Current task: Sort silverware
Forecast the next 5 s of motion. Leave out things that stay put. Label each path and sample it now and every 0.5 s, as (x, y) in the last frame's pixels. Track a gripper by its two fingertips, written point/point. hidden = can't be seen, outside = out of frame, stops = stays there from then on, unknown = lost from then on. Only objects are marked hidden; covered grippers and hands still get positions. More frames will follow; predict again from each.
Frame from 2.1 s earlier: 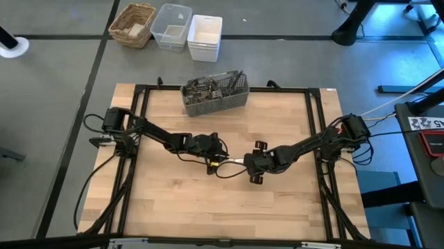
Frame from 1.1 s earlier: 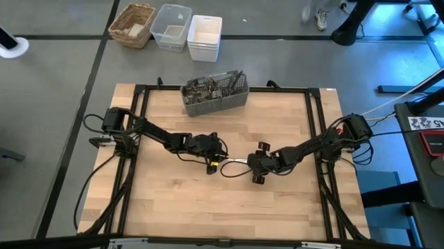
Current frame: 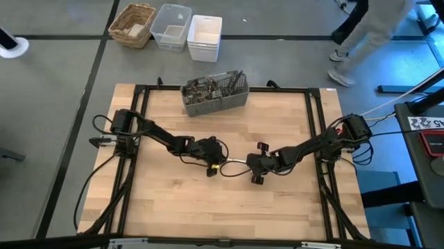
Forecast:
metal table knife: (234, 161) (234, 161) (234, 161) (234, 161) (234, 161) (234, 162) (234, 165) (234, 168) stops
robot's left gripper: (226, 159)/(227, 161) (226, 154)/(227, 161) (221, 156)/(221, 162) (221, 160)/(221, 161) (220, 163)/(220, 164) (220, 165)/(221, 166) (220, 169)/(221, 171) (223, 170)/(223, 172) (224, 170)/(224, 171) (225, 167)/(225, 171) (227, 165)/(227, 169)

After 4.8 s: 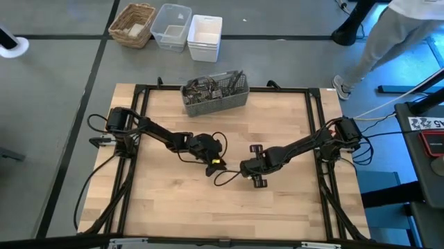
metal table knife: (234, 171) (234, 169) (234, 155) (232, 145) (232, 145) (232, 145) (232, 145) (232, 144) (239, 131) (242, 98) (232, 72)
robot's left gripper: (226, 165)/(226, 170) (228, 166)/(228, 170) (230, 162)/(229, 166) (231, 141)/(232, 145) (232, 138)/(234, 145) (245, 133)/(246, 140) (247, 137)/(247, 139) (248, 138)/(248, 138) (250, 131)/(250, 131) (247, 88)/(247, 88) (233, 64)/(233, 64)
robot's right gripper: (252, 167)/(252, 167) (259, 164)/(259, 164) (259, 141)/(259, 141) (255, 136)/(255, 136) (253, 137)/(253, 137) (253, 138)/(253, 138) (254, 137)/(254, 137) (255, 135)/(255, 134) (259, 130)/(258, 125) (270, 108)/(272, 102) (283, 100)/(286, 93)

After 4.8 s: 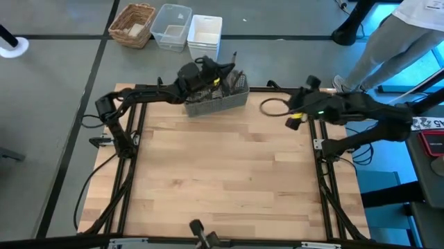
metal table knife: (231, 70) (234, 77) (235, 81) stops
robot's left gripper: (235, 64)/(235, 64) (237, 72)/(237, 72) (235, 81)/(236, 83) (230, 76)/(235, 81) (194, 77)/(198, 84) (171, 127)/(169, 136) (166, 132)/(164, 142) (171, 127)/(172, 135) (173, 129)/(175, 136) stops
robot's right gripper: (281, 100)/(285, 94) (279, 109)/(281, 103) (274, 126)/(275, 121) (273, 131)/(274, 126) (277, 130)/(278, 125) (283, 125)/(285, 120) (284, 123)/(286, 119) (285, 127)/(287, 123) stops

